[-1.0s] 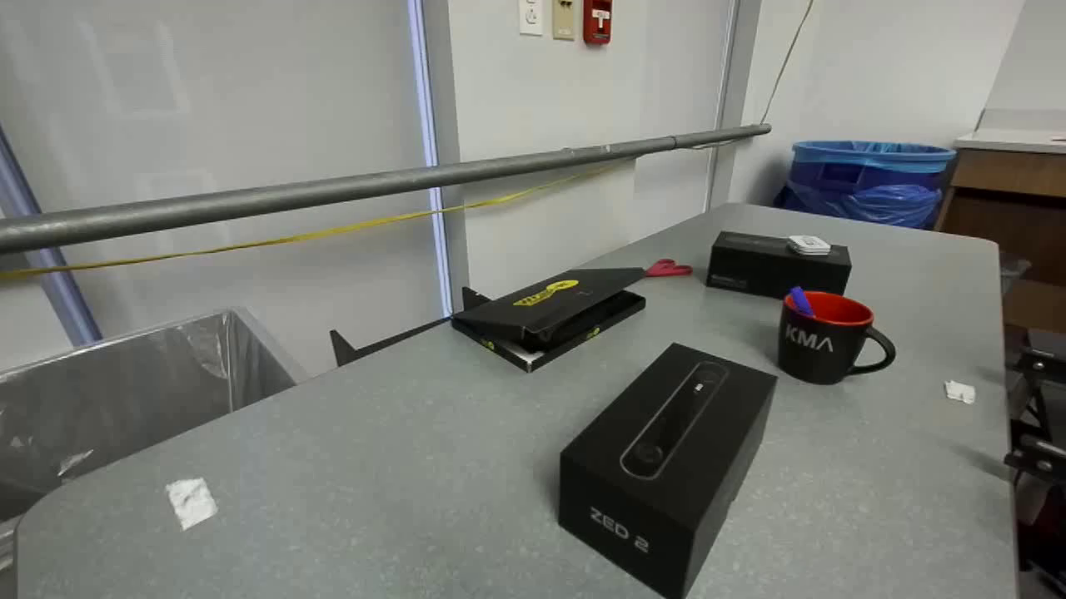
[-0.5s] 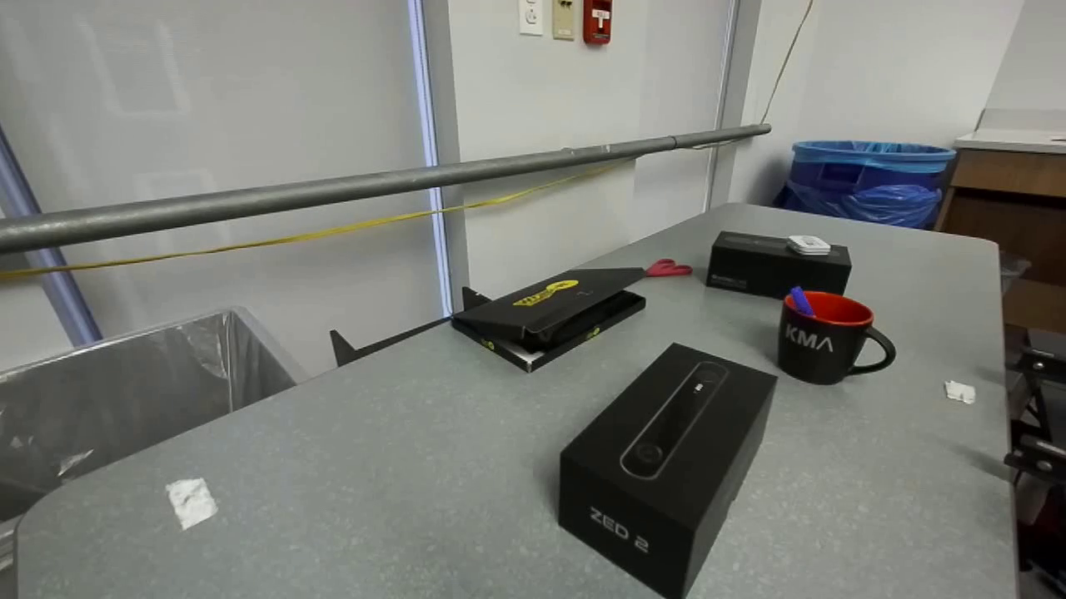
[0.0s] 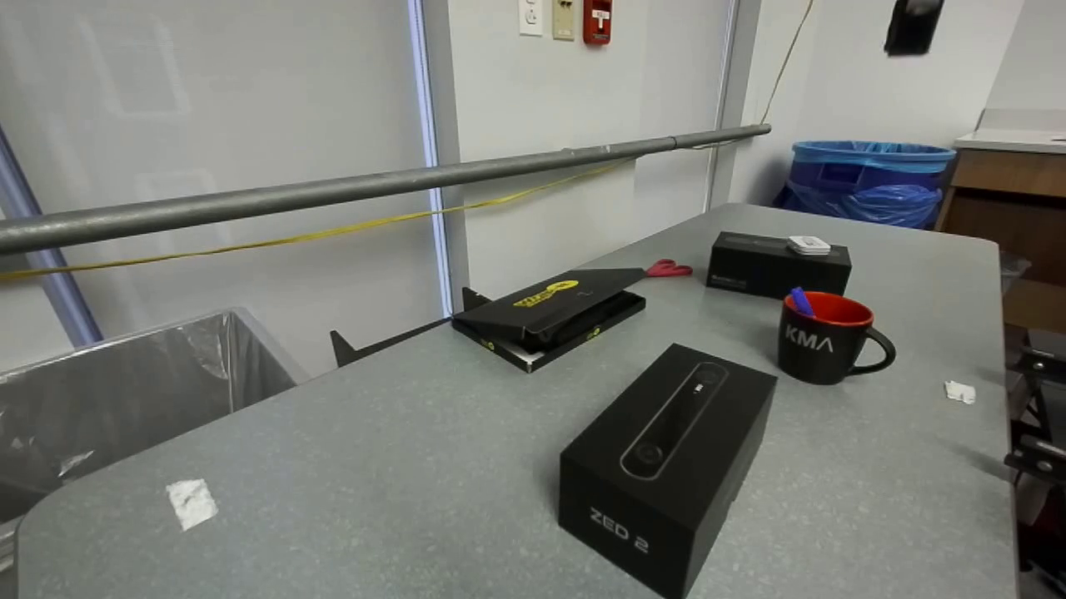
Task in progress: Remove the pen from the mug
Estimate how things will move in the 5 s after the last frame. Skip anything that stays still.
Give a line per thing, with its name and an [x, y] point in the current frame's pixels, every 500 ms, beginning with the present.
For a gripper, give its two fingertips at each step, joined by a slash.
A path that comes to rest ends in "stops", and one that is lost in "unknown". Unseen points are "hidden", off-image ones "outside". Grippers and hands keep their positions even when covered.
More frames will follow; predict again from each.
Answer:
blue-capped pen: [815, 326] [815, 326] [815, 326] [815, 326] [815, 326] [815, 326] [815, 326] [820, 329] [825, 332] [827, 330] [804, 249]
black mug with red interior: [829, 338] [829, 338] [829, 338] [829, 338] [829, 338] [829, 338] [829, 338] [836, 343] [842, 349] stops
gripper: [899, 55]/[903, 64] [867, 146]/[867, 173] [866, 156]/[870, 184] [839, 218]/[862, 256] [815, 242]/[837, 281] [807, 259]/[834, 298] [787, 277]/[818, 315] [788, 285]/[820, 318] [798, 305]/[810, 316] [795, 300]/[801, 306] [778, 208]/[782, 212]

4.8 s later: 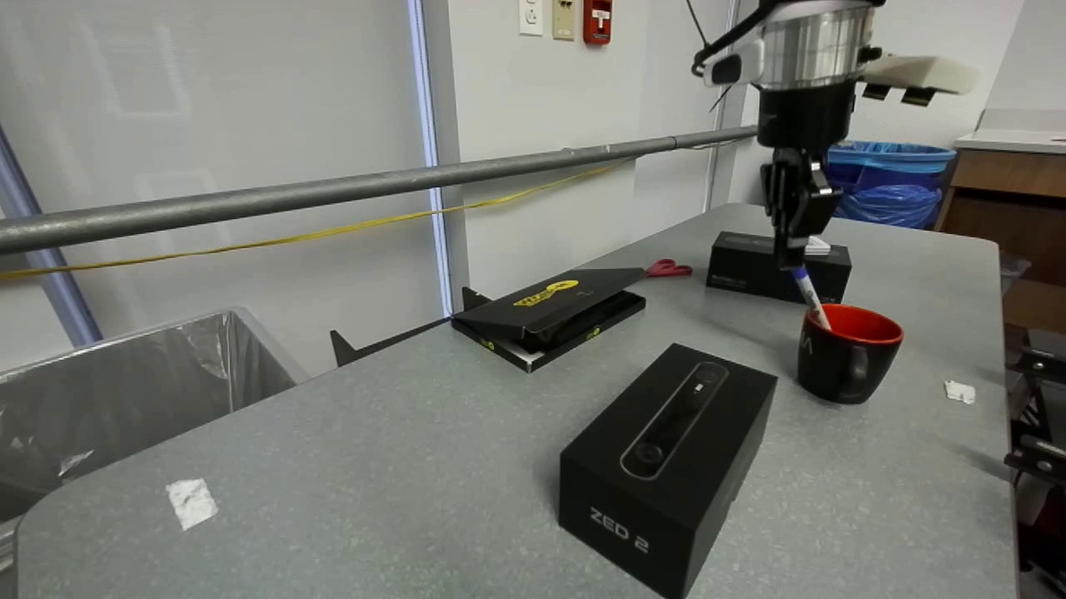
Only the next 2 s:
blue-capped pen: [810, 293] [797, 195] [813, 275] [787, 299] [765, 321]
gripper: [783, 258]/[788, 263] [782, 150]/[784, 153] [793, 247]/[793, 251] [762, 287]/[761, 292] [747, 268]/[739, 286]

